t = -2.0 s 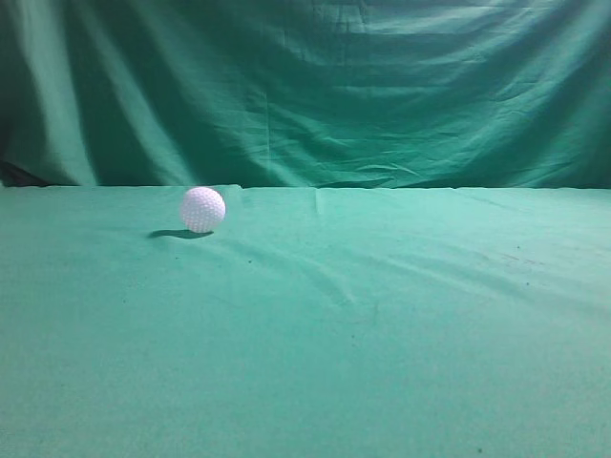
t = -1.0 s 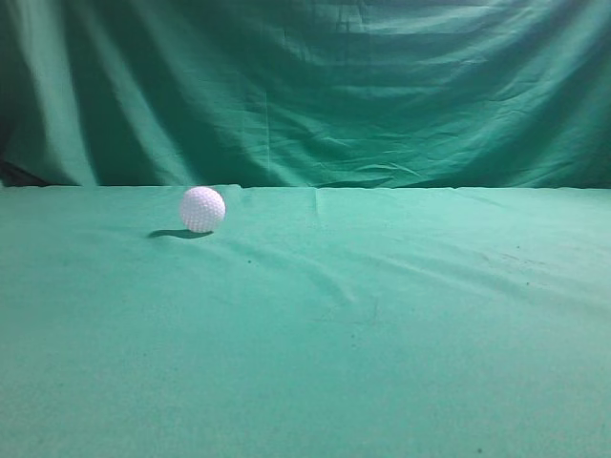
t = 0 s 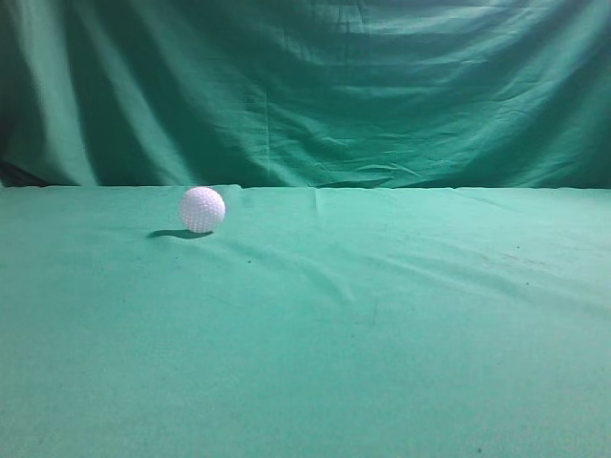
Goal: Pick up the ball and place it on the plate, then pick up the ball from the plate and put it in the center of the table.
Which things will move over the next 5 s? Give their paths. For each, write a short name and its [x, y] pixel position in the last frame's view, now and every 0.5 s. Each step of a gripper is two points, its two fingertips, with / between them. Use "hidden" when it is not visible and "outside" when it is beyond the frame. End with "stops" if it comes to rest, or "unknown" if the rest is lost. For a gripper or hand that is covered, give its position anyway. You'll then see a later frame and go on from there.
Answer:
white dimpled ball: [202, 209] [202, 209] [202, 209] [202, 209] [202, 209] [202, 209] [199, 209] [184, 184] [143, 57] hidden hidden
left gripper: outside outside outside [96, 50]/[109, 44] [169, 142]/[193, 142] [169, 194]/[237, 194] [174, 224]/[228, 226] [169, 202]/[208, 202] [128, 79]/[171, 73] outside outside

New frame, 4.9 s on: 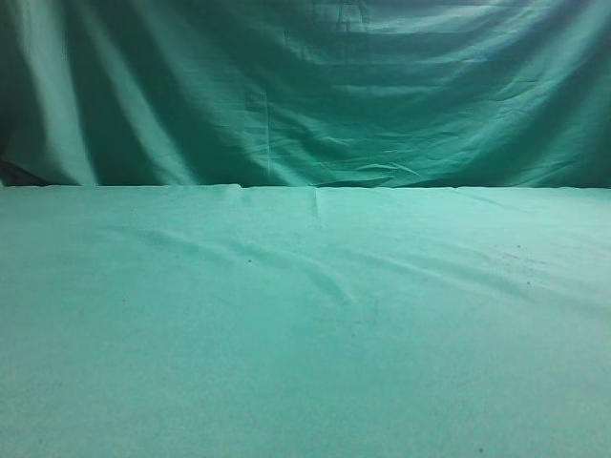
white dimpled ball: hidden hidden hidden hidden hidden [126, 246] [240, 260] [417, 282] [560, 298] [605, 300] [609, 298]

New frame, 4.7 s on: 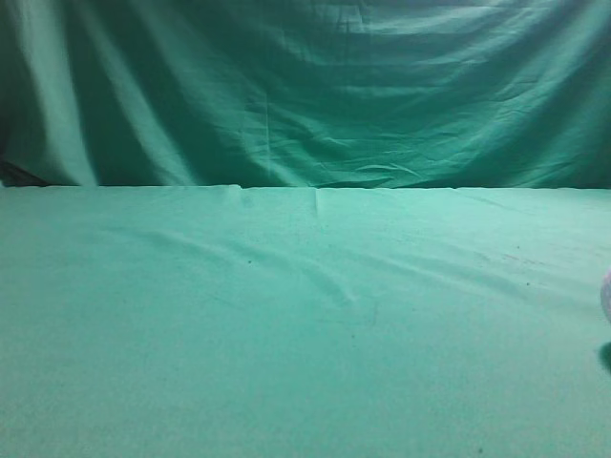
white dimpled ball: [609, 300] [609, 297] [609, 296] [609, 296] hidden hidden [187, 177] [178, 205] [195, 212] stops
right gripper: outside outside outside [598, 275]/[609, 264] [533, 293]/[549, 283] [360, 246]/[393, 239] [186, 200]/[238, 195] [149, 222]/[204, 215] [134, 204]/[216, 195] outside outside

